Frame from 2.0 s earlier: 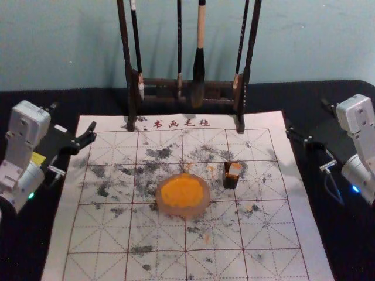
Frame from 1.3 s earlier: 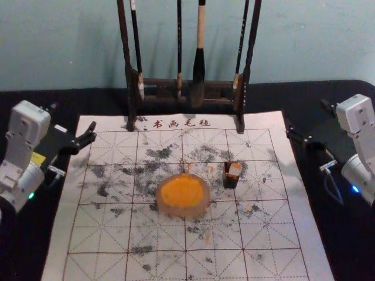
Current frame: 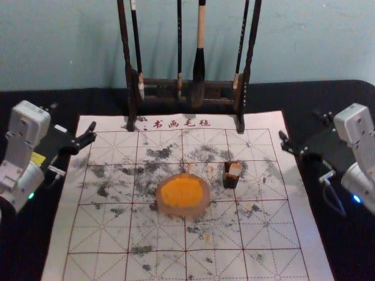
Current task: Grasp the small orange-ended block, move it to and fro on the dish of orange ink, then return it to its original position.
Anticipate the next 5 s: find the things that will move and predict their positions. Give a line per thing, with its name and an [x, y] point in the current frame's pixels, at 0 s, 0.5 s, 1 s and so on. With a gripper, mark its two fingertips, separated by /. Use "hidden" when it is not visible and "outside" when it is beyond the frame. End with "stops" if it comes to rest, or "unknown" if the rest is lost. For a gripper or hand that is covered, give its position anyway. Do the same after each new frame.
small orange-ended block: [233, 173] [233, 173] [233, 173] [233, 173] [233, 173] [233, 173] [233, 173] [233, 173] [234, 173] [235, 170] [238, 158]
robot's right gripper: [281, 131]/[314, 110] [259, 174]/[285, 146] [238, 180]/[258, 148] [224, 173]/[242, 141] [221, 181]/[236, 148] [220, 181]/[234, 149] [220, 179]/[234, 148] [221, 175]/[232, 152] [226, 167]/[229, 160] [227, 163]/[229, 159] [231, 151]/[233, 147]

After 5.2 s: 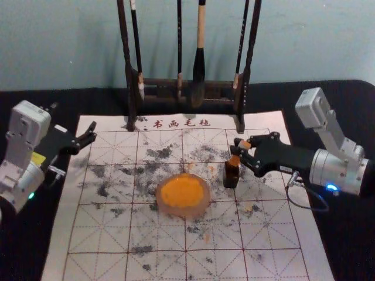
small orange-ended block: [239, 153] [224, 144] [196, 153] [185, 167] [184, 171] [183, 174] [184, 175] [190, 176] [192, 179] [185, 183] [180, 183]
robot's right gripper: [232, 145]/[235, 141] [217, 133]/[220, 130] [187, 144]/[190, 140] [176, 158]/[179, 155] [175, 165]/[178, 161] [175, 167]/[177, 163] [177, 166]/[179, 163] [183, 169]/[186, 165] [189, 174]/[191, 170] [179, 180]/[182, 176] [169, 177]/[172, 173]

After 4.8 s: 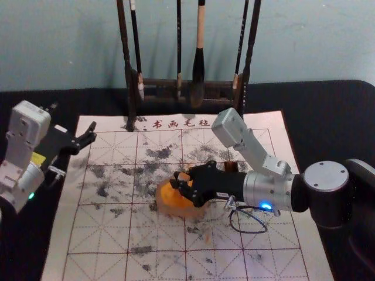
small orange-ended block: [181, 186] [179, 178] [190, 175] [188, 183] [184, 187] [180, 181] [187, 175] [183, 180] [180, 184] [180, 183] [185, 178]
robot's right gripper: [172, 180]/[175, 176] [172, 171]/[174, 168] [183, 167]/[186, 163] [185, 176]/[188, 172] [175, 182]/[177, 178] [171, 172]/[173, 168] [183, 169]/[185, 165] [185, 180]/[187, 176] [173, 181]/[176, 177] [169, 174]/[172, 170] [178, 169]/[180, 165]

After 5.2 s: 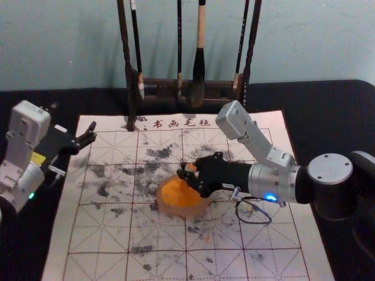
small orange-ended block: [187, 177] [191, 167] [215, 150] [228, 151] [238, 157] [241, 159] [240, 160] [238, 162] [236, 165] [235, 169] [234, 169]
robot's right gripper: [179, 170]/[182, 166] [182, 162]/[185, 158] [209, 139]/[212, 136] [231, 138]/[234, 135] [237, 148]/[241, 146] [236, 150]/[240, 148] [235, 149]/[239, 147] [234, 152]/[237, 150] [232, 156]/[235, 154] [230, 160]/[234, 157] [230, 160]/[233, 158]

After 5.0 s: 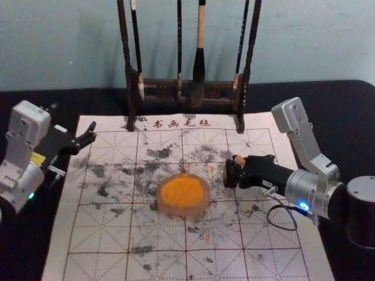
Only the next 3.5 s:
robot's right gripper: [230, 160]/[233, 158] [224, 162]/[237, 154] [217, 166]/[243, 150] [227, 132]/[259, 113] [259, 131]/[295, 115] stops

